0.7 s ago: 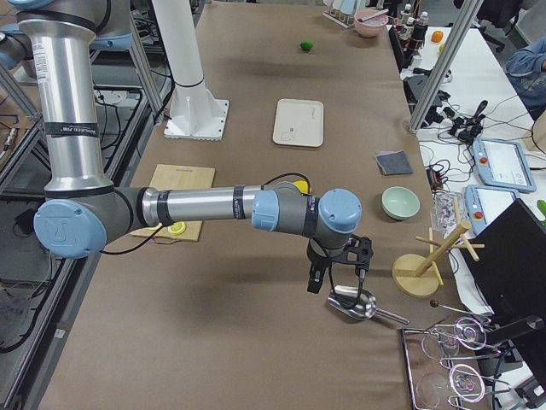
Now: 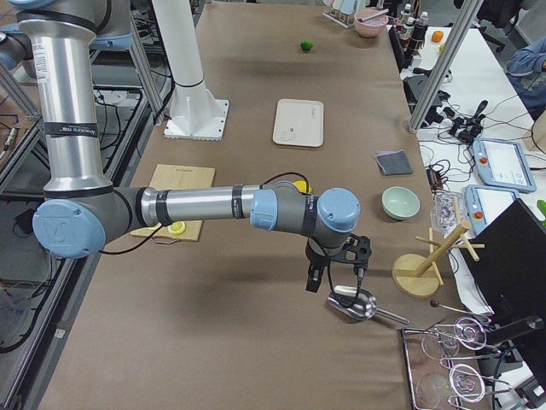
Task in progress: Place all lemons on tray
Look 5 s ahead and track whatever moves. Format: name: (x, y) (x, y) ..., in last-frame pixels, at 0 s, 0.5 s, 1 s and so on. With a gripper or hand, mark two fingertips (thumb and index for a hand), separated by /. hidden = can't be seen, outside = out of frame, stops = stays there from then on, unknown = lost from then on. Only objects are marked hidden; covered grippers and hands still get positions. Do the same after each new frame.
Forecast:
yellow lemon: (299, 190) hidden hidden hidden (299, 190) (299, 190) (299, 190) (299, 190) (301, 185) (305, 178) (306, 157)
left gripper: (311, 291)/(312, 286) (315, 260)/(317, 255) (316, 236)/(318, 232) (316, 217)/(319, 212) (315, 198)/(319, 193) (312, 193)/(316, 186) (307, 195)/(311, 187) (303, 197)/(305, 187) (303, 193)/(306, 182) (306, 186)/(310, 175) (306, 165)/(310, 154)
right gripper: outside outside outside outside (311, 43)/(313, 39) (310, 44)/(312, 40) (309, 46)/(310, 41) (307, 47)/(309, 42) (307, 47)/(308, 42) (307, 45)/(309, 40) (307, 57)/(310, 52)
human hand: outside outside outside outside outside outside outside (544, 78)/(544, 83) (544, 80)/(544, 85) (543, 82)/(544, 89) (538, 85)/(538, 93)

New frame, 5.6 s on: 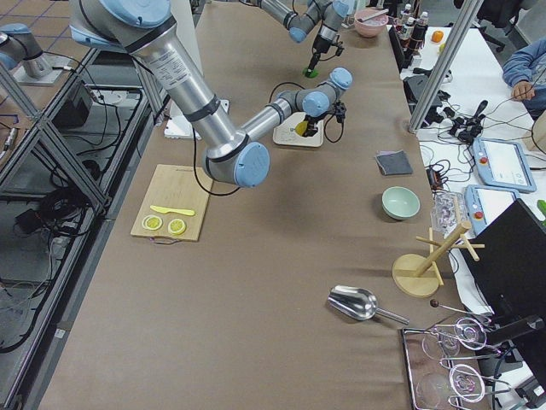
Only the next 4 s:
green lime: (311, 73) hidden hidden hidden (301, 107) stops
left gripper: (305, 136)/(309, 126) (303, 138)/(307, 129) (306, 142)/(309, 133) (317, 148)/(319, 141) (324, 160)/(326, 153) (318, 193)/(319, 186) (312, 226)/(312, 220) (309, 255)/(309, 249) (309, 281)/(310, 275)
right gripper: (308, 75)/(311, 70) (305, 92)/(307, 87) (307, 96)/(307, 91) (316, 80)/(315, 75) (323, 63)/(321, 58) (317, 42)/(316, 38) (311, 22)/(311, 19) (308, 11)/(309, 9) outside

